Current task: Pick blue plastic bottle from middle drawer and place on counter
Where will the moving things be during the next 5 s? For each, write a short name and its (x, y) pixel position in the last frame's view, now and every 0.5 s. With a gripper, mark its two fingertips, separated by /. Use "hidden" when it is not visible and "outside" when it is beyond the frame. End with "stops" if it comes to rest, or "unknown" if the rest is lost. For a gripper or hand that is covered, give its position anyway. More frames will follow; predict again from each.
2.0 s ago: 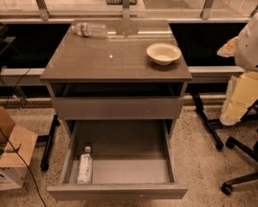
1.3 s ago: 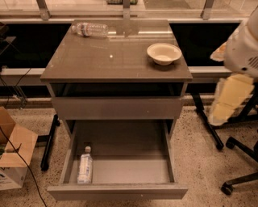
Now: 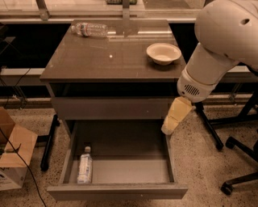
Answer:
robot gripper with yellow fingers: (166, 132)/(191, 87) (143, 131)/(173, 99) (120, 131)/(156, 111) (111, 134)/(149, 121) (108, 135)/(147, 124) (95, 139)/(135, 135) (85, 145)/(125, 145) (84, 147)/(124, 148) (78, 153)/(118, 154) (73, 161)/(111, 163) (71, 169)/(107, 174)

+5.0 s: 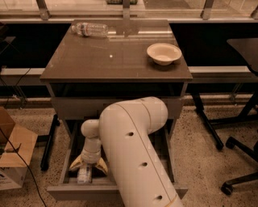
blue-labeled plastic bottle: (85, 167) (88, 167) (89, 167) (96, 158) (106, 146) (114, 138) (117, 133) (125, 128) (133, 124) (133, 116) (133, 100)
robot gripper with yellow fingers: (71, 169)/(107, 174) (77, 172)/(104, 174) (80, 170)/(98, 173) (87, 159)/(104, 163) (97, 146)/(114, 150) (105, 138)/(122, 141) (107, 133)/(124, 135) (116, 129)/(131, 130) (124, 127)/(139, 126) (124, 120)/(138, 118) (124, 104)/(139, 102)

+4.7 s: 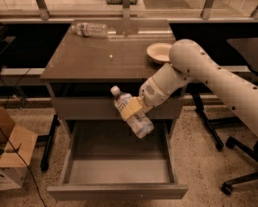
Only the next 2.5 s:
blue-labeled plastic bottle: (133, 113) (133, 93) (134, 73) (133, 58) (131, 53) (129, 51)
robot gripper with yellow fingers: (123, 117)/(138, 116) (124, 97)/(139, 95) (125, 77)/(140, 74) (125, 62)/(140, 59) (123, 58)/(137, 55) (121, 55)/(135, 52)

